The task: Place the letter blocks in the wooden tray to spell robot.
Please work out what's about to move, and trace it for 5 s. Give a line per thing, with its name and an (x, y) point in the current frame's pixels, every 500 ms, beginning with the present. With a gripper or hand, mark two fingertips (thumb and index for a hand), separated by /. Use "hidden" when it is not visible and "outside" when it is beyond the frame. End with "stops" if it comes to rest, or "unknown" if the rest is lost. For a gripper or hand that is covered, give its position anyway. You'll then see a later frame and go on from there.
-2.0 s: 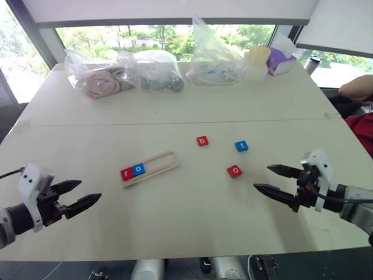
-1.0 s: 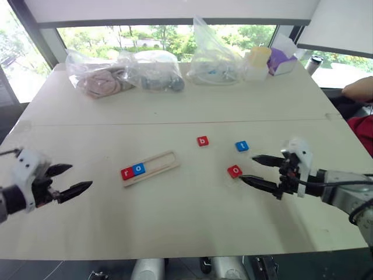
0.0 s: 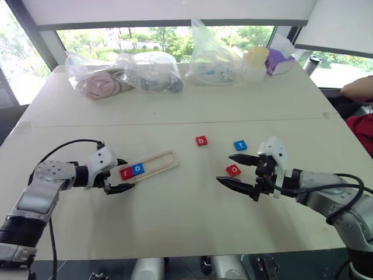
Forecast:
wooden tray: (149, 168) (157, 170) (168, 171) (168, 170) (167, 171) (166, 171) stops
red letter r block: (126, 173) (137, 172) (149, 170) (149, 169) (149, 169) (148, 169) stops
blue letter o block: (138, 169) (148, 169) (160, 170) (161, 169) (160, 169) (159, 169) stops
red letter b block: (201, 141) (201, 141) (200, 141) (200, 141) (199, 141) (198, 140) (218, 136) (240, 156) (239, 173) stops
red letter o block: (233, 170) (233, 170) (233, 170) (232, 170) (231, 170) hidden (228, 169) stops
blue letter t block: (240, 145) (240, 146) (240, 146) (238, 145) (238, 145) (237, 145) hidden (233, 144) stops
left gripper: (128, 163)/(135, 185) (138, 162)/(141, 184) (150, 162)/(149, 183) (151, 159)/(150, 182) (117, 143)/(124, 164) (116, 136)/(130, 153) (126, 136)/(140, 152) (134, 138)/(148, 155) (137, 138)/(151, 154) (136, 138)/(149, 155) (129, 143)/(142, 162)
right gripper: (228, 156)/(216, 178) (229, 155)/(216, 175) (231, 153)/(217, 173) (232, 144)/(215, 160) (199, 131)/(185, 142) (195, 132)/(192, 144) (212, 129)/(212, 142) (235, 147)/(231, 160) (237, 163)/(228, 177) (244, 167)/(233, 194) (242, 159)/(241, 185)
human hand: outside outside outside outside outside outside (369, 139)/(371, 153) (368, 138)/(369, 150) (367, 137)/(366, 145) (368, 138)/(367, 146) (370, 139)/(369, 147)

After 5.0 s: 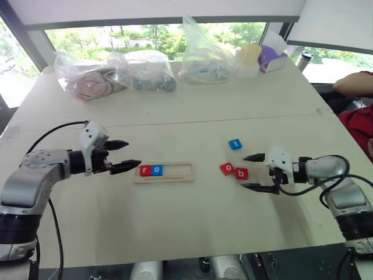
red letter r block: (146, 170) (145, 169) (144, 169) (143, 169) stops
red letter b block: (241, 173) (238, 170) (195, 169) (168, 167) (164, 167) (164, 167) (164, 167) (163, 167) (163, 166) (164, 167) (166, 168)
red letter o block: (227, 169) (225, 166) (223, 167) (221, 167) (221, 166) (220, 166) (220, 166) (220, 166) (220, 166) (222, 166) (223, 167)
left gripper: (129, 143)/(142, 162) (124, 145)/(138, 163) (120, 158)/(132, 178) (118, 164)/(129, 186) (119, 164)/(131, 185) (120, 163)/(133, 183) (120, 163)/(133, 183) (120, 163)/(133, 183) (120, 163)/(133, 183) (129, 158)/(141, 180) (139, 153)/(150, 176)
right gripper: (242, 159)/(241, 185) (238, 165)/(238, 177) (195, 162)/(196, 175) (167, 160)/(167, 173) (163, 160)/(162, 174) (162, 153)/(162, 176) (159, 149)/(159, 174) (156, 146)/(155, 171) (154, 142)/(151, 167) (175, 140)/(167, 162) (203, 143)/(189, 162)
human hand: (370, 139)/(369, 147) (365, 137)/(364, 145) (365, 137)/(364, 145) (365, 136)/(364, 144) (365, 136)/(364, 144) (364, 135)/(363, 144) (364, 135)/(362, 143) (363, 135)/(362, 143) (363, 135)/(362, 143) (366, 137)/(365, 145) (368, 137)/(367, 145)

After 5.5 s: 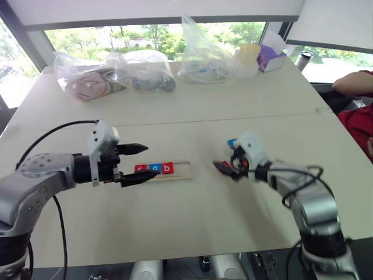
blue letter o block: (155, 169) (153, 169) (152, 169) (153, 169) (152, 169) (152, 169) (151, 169) (150, 169) (149, 168) stops
red letter b block: (167, 168) (166, 168) (164, 168) (165, 168) (164, 168) (164, 168) (164, 168) (163, 168) (160, 167) (157, 167) (157, 170)
red letter o block: (224, 167) (221, 166) (220, 169) (221, 173) (220, 173) (221, 174) (204, 170) (187, 166) (177, 164) (169, 166) (169, 170)
left gripper: (149, 148)/(159, 172) (144, 157)/(154, 177) (143, 156)/(154, 177) (147, 154)/(158, 174) (143, 156)/(152, 178) (137, 156)/(147, 178) (133, 159)/(143, 181) (129, 163)/(140, 184) (127, 164)/(138, 185) (128, 162)/(140, 183) (129, 160)/(142, 181)
right gripper: (231, 146)/(212, 162) (224, 162)/(208, 170) (219, 162)/(213, 171) (214, 156)/(206, 170) (241, 156)/(234, 178) (224, 160)/(225, 185) (206, 160)/(207, 179) (188, 159)/(189, 173) (178, 158)/(178, 171) (170, 159)/(170, 171) (165, 146)/(164, 170)
human hand: (369, 138)/(368, 146) (366, 135)/(365, 143) (364, 135)/(363, 143) (365, 135)/(364, 143) (363, 134)/(361, 142) (365, 136)/(364, 144) (364, 135)/(362, 143) stops

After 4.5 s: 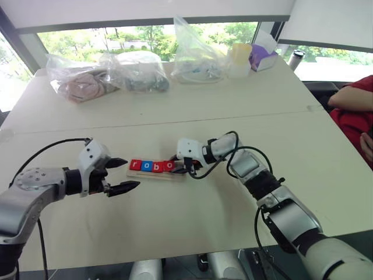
red letter o block: (169, 166) (169, 170) (170, 170) (169, 171) (169, 172) (168, 175) stops
blue letter t block: hidden hidden hidden hidden hidden (228, 142) hidden hidden (226, 143) (228, 153) (228, 172)
left gripper: (128, 162)/(140, 183) (129, 160)/(142, 181) (130, 160)/(142, 180) (131, 160)/(143, 180) (133, 159)/(145, 178) (133, 159)/(145, 178) (135, 158)/(147, 178) (141, 155)/(152, 175) (146, 153)/(158, 173) stops
right gripper: (170, 159)/(170, 171) (165, 146)/(164, 170) (174, 132)/(170, 156) (170, 139)/(167, 163) (170, 138)/(166, 162) (171, 141)/(167, 166) (184, 126)/(178, 148) (199, 130)/(196, 149) (215, 135)/(213, 149) (222, 145)/(219, 158) (222, 162)/(215, 175)

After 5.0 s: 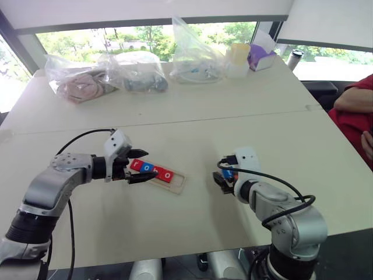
blue letter t block: (228, 172) (228, 173) (227, 172) (211, 164) (188, 170) (180, 176) (177, 177) stops
left gripper: (149, 153)/(159, 173) (149, 152)/(159, 173) (140, 156)/(151, 178) (135, 157)/(147, 178) (136, 154)/(148, 175) (140, 157)/(151, 178) stops
right gripper: (221, 161)/(213, 173) (244, 169)/(237, 195) (227, 158)/(232, 184) (210, 155)/(212, 171) (189, 164)/(186, 176) (183, 169)/(177, 182) (180, 170)/(175, 183) (178, 170)/(172, 183) (182, 151)/(169, 172) (190, 153)/(177, 172) (189, 153)/(178, 171)

